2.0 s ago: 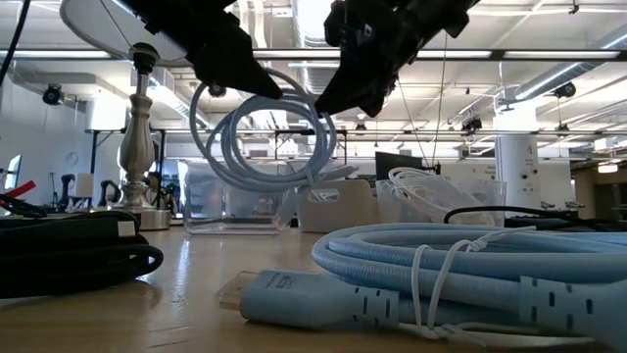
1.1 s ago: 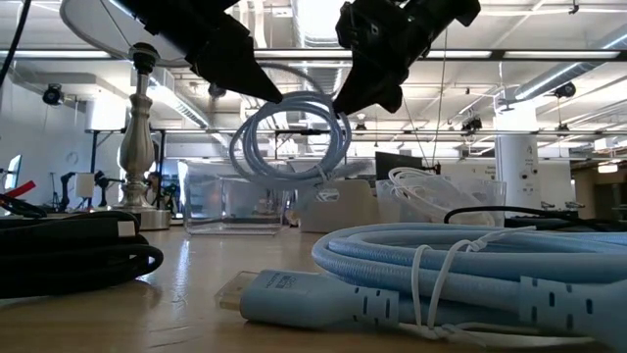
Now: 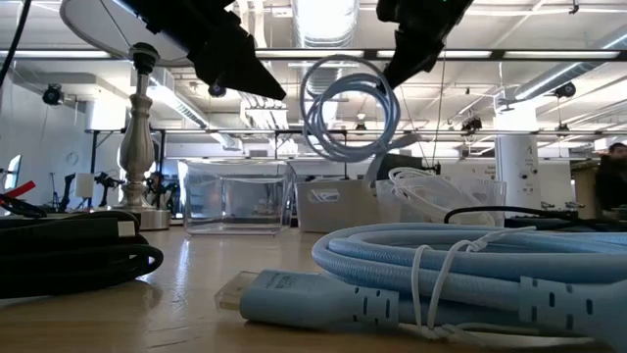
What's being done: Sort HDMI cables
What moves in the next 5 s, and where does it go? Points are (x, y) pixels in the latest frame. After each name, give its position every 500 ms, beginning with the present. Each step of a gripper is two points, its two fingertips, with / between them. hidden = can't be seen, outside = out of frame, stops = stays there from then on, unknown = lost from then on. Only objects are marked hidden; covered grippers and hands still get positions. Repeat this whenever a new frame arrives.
light blue coiled cable: (351, 116) (335, 124) (336, 165) (339, 173) (343, 181) (345, 186) stops
light blue coiled cable: (460, 279) (460, 279) (460, 279) (460, 279) (460, 279) (460, 279) (460, 279) (460, 280) (460, 282) (464, 278) (484, 262)
robot's left gripper: (279, 87)/(285, 93) (279, 87)/(285, 94) (279, 87)/(285, 94) (279, 87)/(285, 94) (278, 88)/(285, 95) (278, 89)/(284, 96) (277, 96)/(281, 102) (276, 92)/(281, 96) (280, 74)/(283, 79) stops
robot's right gripper: (383, 90)/(383, 90) (367, 117)/(367, 118) (359, 150)/(359, 150) (363, 174)/(365, 174) (365, 129)/(370, 132) (371, 103)/(369, 112) (435, 122)/(423, 137) (449, 136)/(432, 157) (456, 232)/(437, 246) (446, 255)/(432, 266) (448, 263)/(446, 264)

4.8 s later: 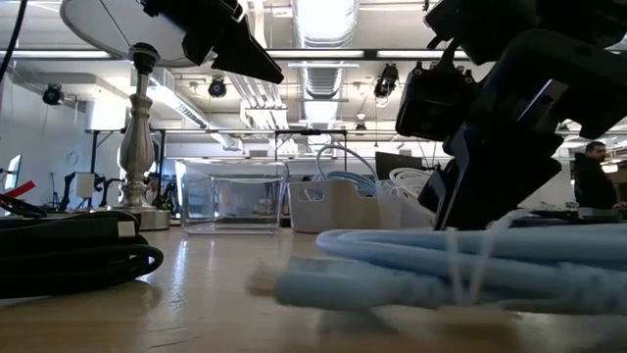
light blue coiled cable: (470, 269) (505, 253) (445, 144) (370, 91) (353, 129) (345, 173) (343, 183) stops
robot's left gripper: (280, 71)/(284, 77) (281, 72)/(284, 78) (280, 73)/(283, 79) (279, 74)/(283, 81) (280, 77)/(283, 84) (279, 81)/(284, 88) (279, 81)/(284, 88) (276, 88)/(282, 92) (203, 153)/(194, 147) outside outside
robot's right gripper: (442, 262)/(435, 268) (451, 222)/(450, 223) (400, 108)/(400, 108) (369, 44)/(369, 44) (349, 94)/(349, 94) (340, 155)/(340, 155) (340, 156)/(339, 151) (352, 138)/(352, 134) (336, 119)/(335, 116) (335, 123)/(333, 120) (335, 124)/(334, 122)

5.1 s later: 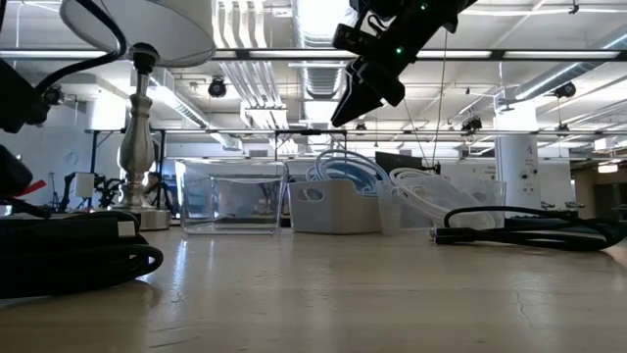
black cable with red tie: hidden hidden hidden (186, 145) (252, 111) (240, 141) (227, 172) (218, 190) (210, 203) (204, 220) (204, 220)
clear plastic bin: (232, 197) (232, 197) (232, 197) (232, 197) (232, 197) (229, 197) (225, 197) (213, 197) stops
robot's left gripper: outside outside outside (205, 145)/(202, 147) (263, 109)/(266, 109) (249, 147)/(254, 147) (237, 170)/(243, 170) (228, 187)/(234, 186) (224, 189)/(233, 188) (231, 179)/(245, 178) (265, 132)/(273, 121)
robot's right gripper: (335, 124)/(334, 122) (335, 125)/(334, 122) (334, 124)/(334, 122) (333, 124)/(332, 121) (341, 140)/(341, 137) (342, 151)/(341, 147) (335, 144)/(335, 141) (335, 144)/(334, 140) (335, 144)/(334, 140) (335, 144)/(335, 141) (344, 160)/(342, 157)

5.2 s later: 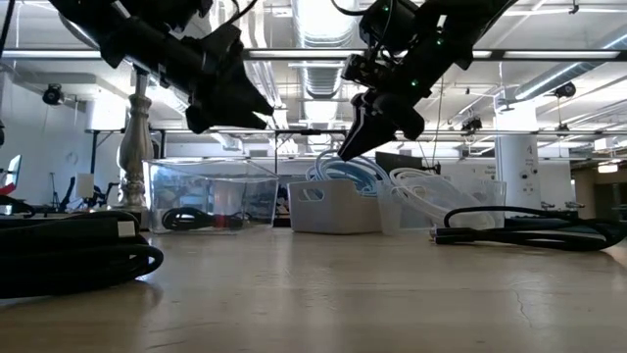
black coiled cable: (69, 254) (69, 254) (69, 254) (69, 254) (69, 254) (69, 254) (118, 208) (221, 110) (240, 111) (238, 159) (237, 196)
robot's left gripper: (268, 127)/(275, 116) (280, 130)/(286, 114) (273, 124)/(274, 92) (176, 162)/(177, 124) (86, 180)/(76, 126) (48, 292)/(28, 283) (137, 245)/(136, 243) (259, 95)/(266, 92) (257, 95)/(264, 96) (255, 146)/(261, 148) (253, 183)/(260, 187)
robot's right gripper: (343, 158)/(341, 156) (342, 156)/(340, 154) (342, 156)/(340, 154) (337, 152)/(335, 149) (335, 148)/(333, 146) (337, 150)/(334, 147) (338, 150)/(335, 147) (344, 156)/(342, 154) (349, 161)/(347, 159) (352, 165)/(350, 163) (352, 165)/(350, 163)

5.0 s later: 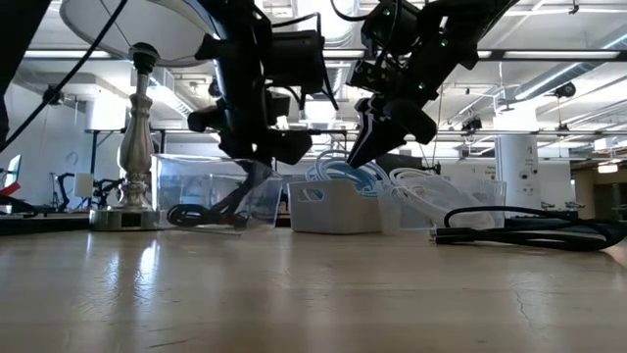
black coiled cable: (237, 196) (235, 212) (237, 222) stops
robot's left gripper: (253, 183)/(260, 187) (247, 177)/(261, 183) (254, 168)/(270, 176) (287, 121)/(302, 128) (286, 123)/(300, 130) (287, 123)/(301, 129) (287, 123)/(301, 130) (287, 123)/(301, 130) (288, 123)/(302, 130) (290, 133)/(306, 137) (296, 142)/(314, 142)
robot's right gripper: (352, 165)/(350, 163) (352, 165)/(350, 163) (354, 167)/(352, 165) (423, 179)/(420, 179) (504, 209)/(500, 209) (505, 221)/(501, 221) (482, 197)/(482, 197) (460, 191)/(460, 191) stops

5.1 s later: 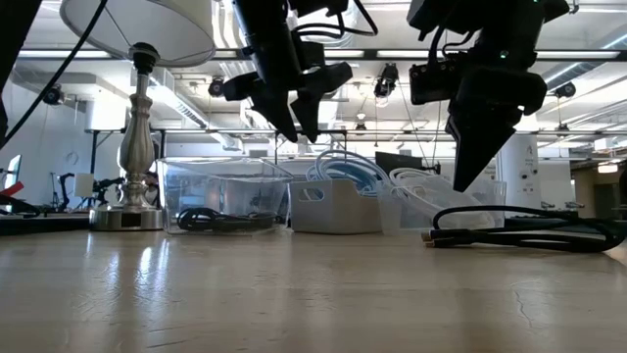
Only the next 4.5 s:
black loosely coiled cable: (528, 231) (528, 231) (528, 231) (528, 231) (528, 231) (542, 229) (524, 211) (484, 183) (437, 148) (436, 151)
robot's left gripper: (296, 142)/(314, 142) (296, 142)/(314, 142) (297, 142)/(314, 142) (297, 142)/(314, 142) (297, 142)/(315, 142) (298, 141)/(316, 141) (298, 141)/(315, 141) (299, 141)/(317, 141) (272, 114)/(286, 121) (221, 58)/(235, 64)
robot's right gripper: (458, 189)/(458, 189) (452, 181)/(452, 181) (439, 173)/(440, 174) (429, 172)/(432, 175) (492, 196)/(495, 199) (556, 227)/(556, 225) (582, 252)/(581, 248) (566, 244)/(566, 244) (473, 174)/(473, 174) (469, 173)/(469, 174)

